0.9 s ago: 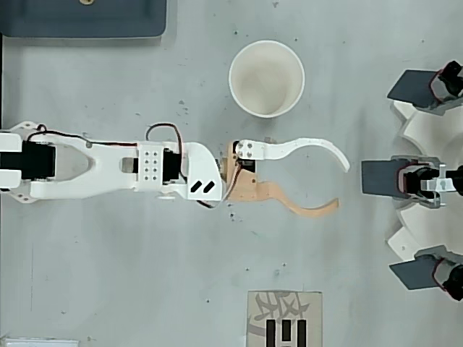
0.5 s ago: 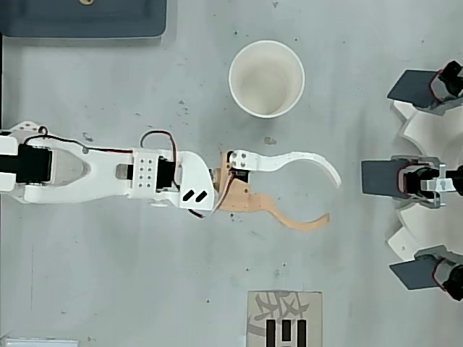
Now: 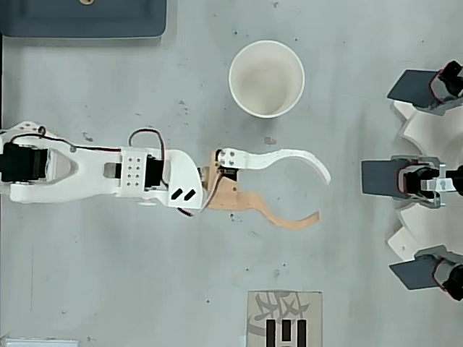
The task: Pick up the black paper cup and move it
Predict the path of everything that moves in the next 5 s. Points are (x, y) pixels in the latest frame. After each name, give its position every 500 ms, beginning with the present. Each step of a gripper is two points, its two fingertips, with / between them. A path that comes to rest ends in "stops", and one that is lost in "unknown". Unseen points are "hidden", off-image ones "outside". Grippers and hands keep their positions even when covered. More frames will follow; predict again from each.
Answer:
gripper: (300, 189)/(301, 181) (275, 188)/(276, 177) (242, 185)/(243, 168) (222, 184)/(224, 149) (215, 160)/(213, 110) (213, 136)/(206, 84) (236, 122)/(226, 73) (261, 108)/(249, 59) (274, 97)/(261, 50) (277, 91)/(266, 53) (278, 91)/(271, 68)

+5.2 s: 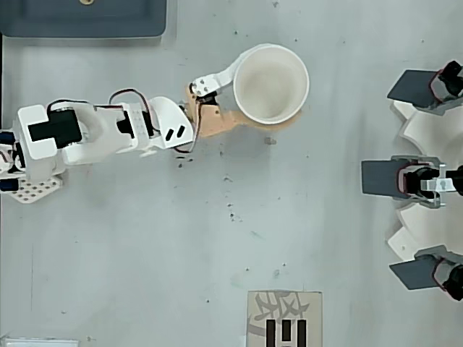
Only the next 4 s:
paper cup with white interior: (271, 85) (272, 88) (253, 94) (235, 107) (218, 121) (216, 142) (231, 159) (271, 167) (299, 172)
gripper: (277, 91)/(272, 74) (277, 91)/(274, 80) (258, 97)/(254, 86) (239, 103)/(236, 92) (224, 124)/(221, 113) (218, 140)/(216, 128) (231, 170)/(231, 158) (273, 171)/(274, 158) (301, 174)/(302, 161)

